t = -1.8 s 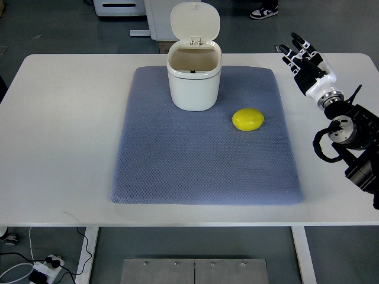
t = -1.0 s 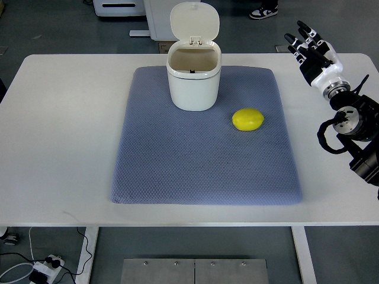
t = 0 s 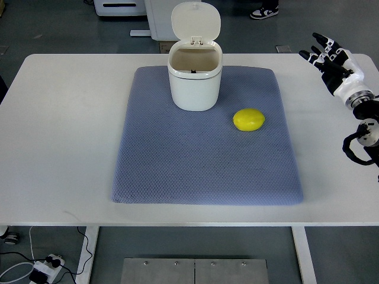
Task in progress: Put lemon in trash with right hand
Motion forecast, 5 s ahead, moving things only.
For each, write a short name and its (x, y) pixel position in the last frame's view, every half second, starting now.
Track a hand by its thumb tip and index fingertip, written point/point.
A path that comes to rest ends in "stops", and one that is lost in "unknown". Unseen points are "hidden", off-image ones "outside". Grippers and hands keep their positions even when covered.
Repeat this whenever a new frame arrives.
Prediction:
yellow lemon: (248, 120) (248, 120) (248, 120) (248, 120) (248, 120) (248, 120) (248, 120) (248, 120) (247, 117) (255, 108) (276, 82)
black and white robot hand: (314, 63)/(313, 34) (291, 98)/(294, 67) (272, 120)/(277, 88) (258, 124)/(261, 93) (248, 128)/(249, 96) (246, 130)/(246, 98) (244, 131)/(244, 100) (242, 132)/(242, 104) (242, 127)/(241, 103) (249, 117)/(250, 94) (270, 92)/(272, 68)

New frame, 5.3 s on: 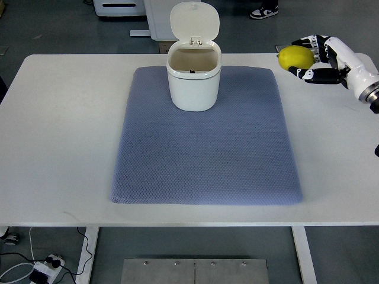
yellow lemon: (296, 58) (264, 47) (220, 48) (193, 49) (190, 47) (193, 46) hidden hidden hidden hidden hidden
black and white robot hand: (289, 69)/(292, 43) (258, 58)/(259, 32) (214, 59)/(214, 33) (187, 59)/(187, 34) (183, 57)/(183, 33) (186, 58)/(186, 33) (187, 68)/(185, 35) (216, 64)/(216, 29) (260, 57)/(262, 22) (289, 48)/(305, 19) (302, 56)/(312, 39)

